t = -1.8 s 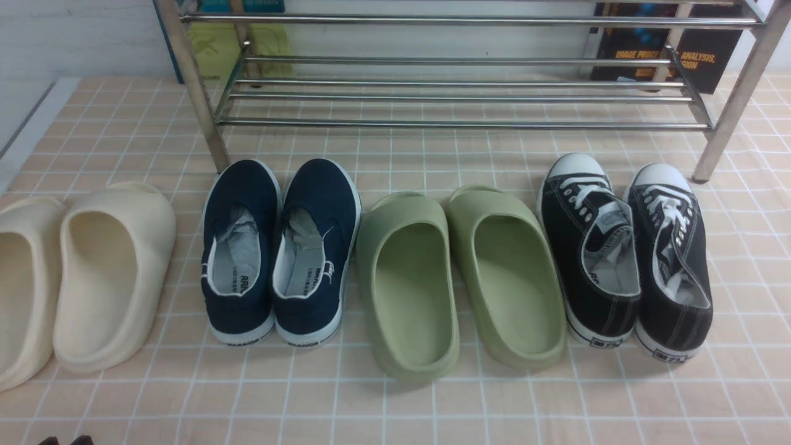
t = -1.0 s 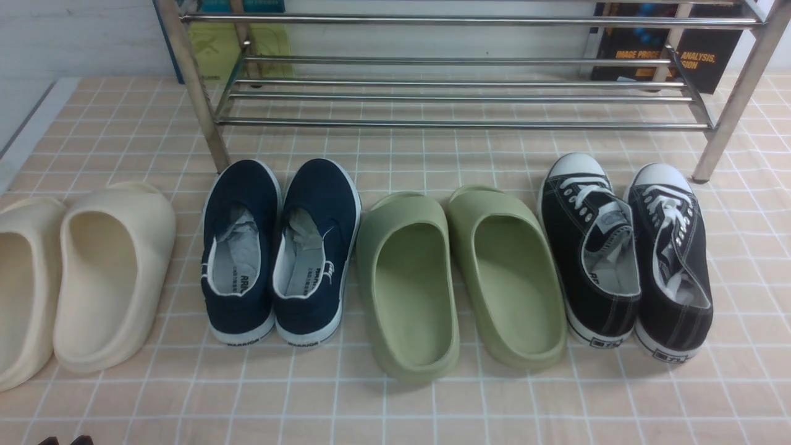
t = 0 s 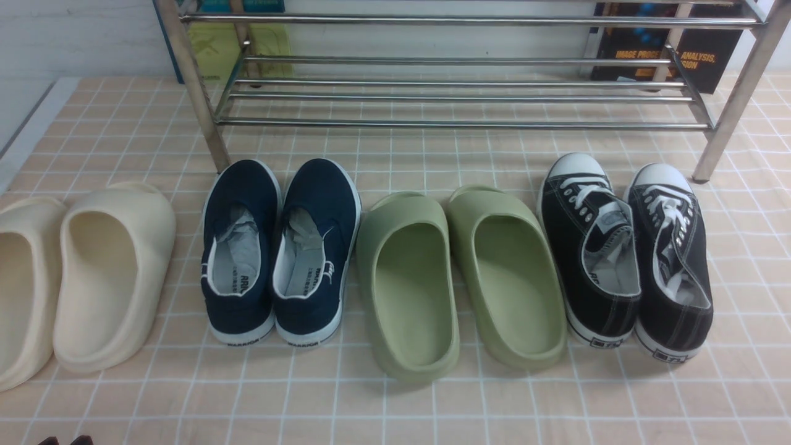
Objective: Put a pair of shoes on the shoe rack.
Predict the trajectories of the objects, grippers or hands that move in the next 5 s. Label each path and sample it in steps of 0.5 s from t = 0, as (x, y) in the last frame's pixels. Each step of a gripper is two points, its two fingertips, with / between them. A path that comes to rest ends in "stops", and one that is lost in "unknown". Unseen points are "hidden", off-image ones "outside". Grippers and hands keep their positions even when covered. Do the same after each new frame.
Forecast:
black lace-up sneaker: (590, 250) (590, 250) (590, 250) (590, 250) (604, 217) (613, 144) (595, 68) (564, 75) (562, 82) stops
black lace-up sneaker: (670, 262) (670, 262) (670, 262) (670, 262) (672, 263) (674, 263) (674, 263) (674, 263) (674, 263) (683, 244) (689, 220)
robot's right gripper: outside outside outside (593, 230)/(634, 221) (574, 293)/(579, 292) (578, 159)/(579, 159) (566, 104)/(568, 104) (536, 113)/(560, 104) (597, 129)/(646, 119) (634, 311)/(665, 303) (708, 243)/(709, 242)

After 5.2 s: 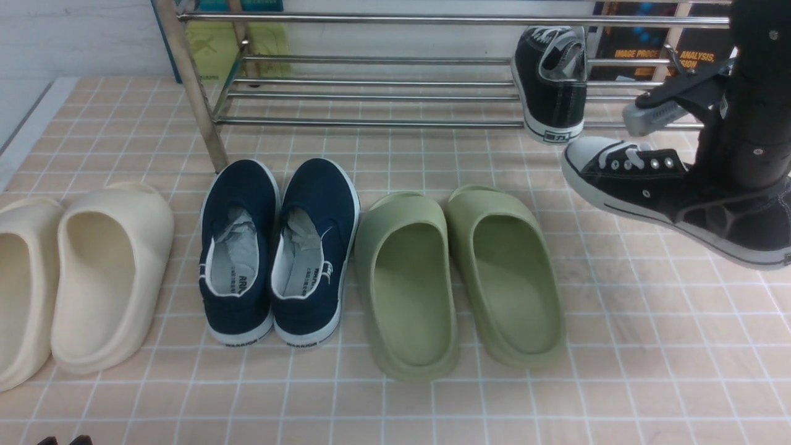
black lace-up sneaker: (551, 77) (577, 70) (581, 75) (578, 77) (576, 78) (576, 78) (576, 78) (564, 80) stops
black lace-up sneaker: (686, 203) (735, 174) (738, 172) (733, 159) (728, 147) (709, 118) (691, 89) (637, 93) (640, 89) (644, 86) (646, 87)
robot's right gripper: (716, 225)/(717, 224) (778, 205)/(780, 204) (766, 202)/(767, 201) (723, 209)/(725, 208) (743, 175)/(745, 174) (754, 160)/(756, 160) (666, 114)/(667, 113) (607, 113)/(608, 112) (623, 94)/(625, 93) (616, 103)/(627, 100) (639, 57)/(665, 51)

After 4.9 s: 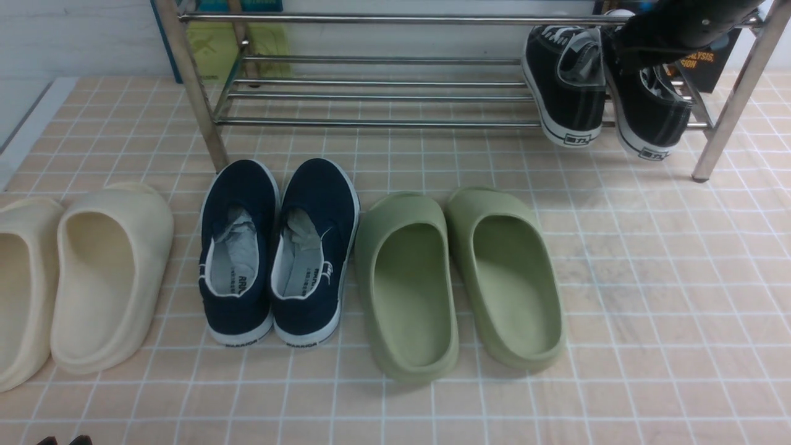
robot's right gripper: (625, 69)/(661, 60) (682, 126)/(682, 126) (659, 150)/(659, 150) (680, 122)/(681, 122) (669, 99)/(675, 98) (738, 124)/(754, 121) (662, 157)/(662, 157) (653, 148)/(653, 148) (643, 136)/(671, 137) (742, 9)/(744, 9) outside

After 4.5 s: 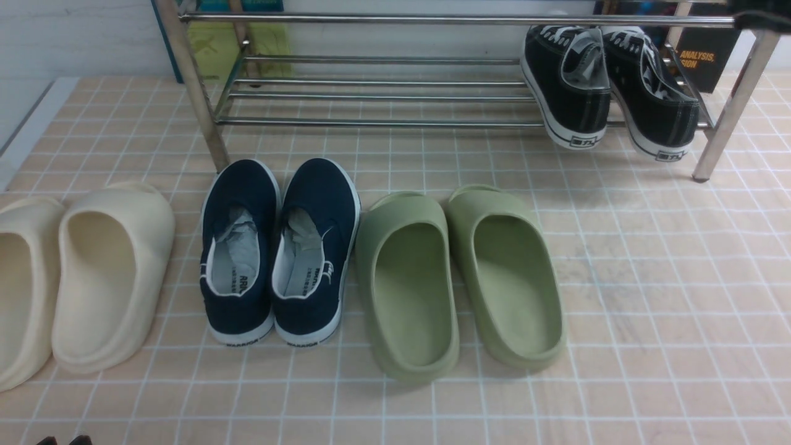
robot's right gripper: (742, 9)/(744, 9) outside outside outside outside outside outside stops

